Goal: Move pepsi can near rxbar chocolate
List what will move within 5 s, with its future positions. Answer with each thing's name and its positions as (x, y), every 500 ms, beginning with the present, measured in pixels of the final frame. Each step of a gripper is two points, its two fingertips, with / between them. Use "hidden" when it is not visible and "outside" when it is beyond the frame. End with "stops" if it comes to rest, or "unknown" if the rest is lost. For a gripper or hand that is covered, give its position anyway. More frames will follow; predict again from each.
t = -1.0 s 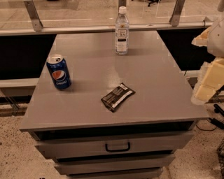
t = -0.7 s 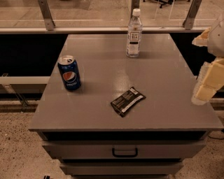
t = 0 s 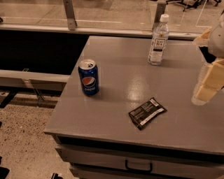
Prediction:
blue Pepsi can: (89, 78) (79, 83) stops
robot gripper with yellow fingers: (196, 102)/(194, 43) (195, 102)/(192, 42) (174, 99)/(168, 41) (149, 95)/(139, 39) (136, 92)/(127, 39) (123, 90)/(115, 39) (112, 90)/(105, 41) (102, 91)/(97, 45) (92, 92)/(88, 49) (84, 98)/(80, 57) (76, 94)/(74, 63)

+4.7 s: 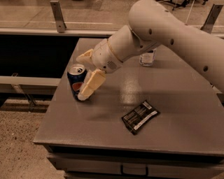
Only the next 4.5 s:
blue Pepsi can: (79, 83) (78, 84) (78, 85) (89, 82) (102, 82) (115, 83) (121, 84) (124, 84) (126, 86) (125, 86)
robot gripper with yellow fingers: (81, 98)/(77, 59) (74, 92)/(72, 65) (72, 90)/(71, 67) (84, 88)/(82, 65) (98, 87)/(95, 65) (110, 88)/(108, 65) (117, 88)/(114, 66) (120, 90)/(117, 67) (122, 91)/(119, 69) (124, 97)/(118, 67)

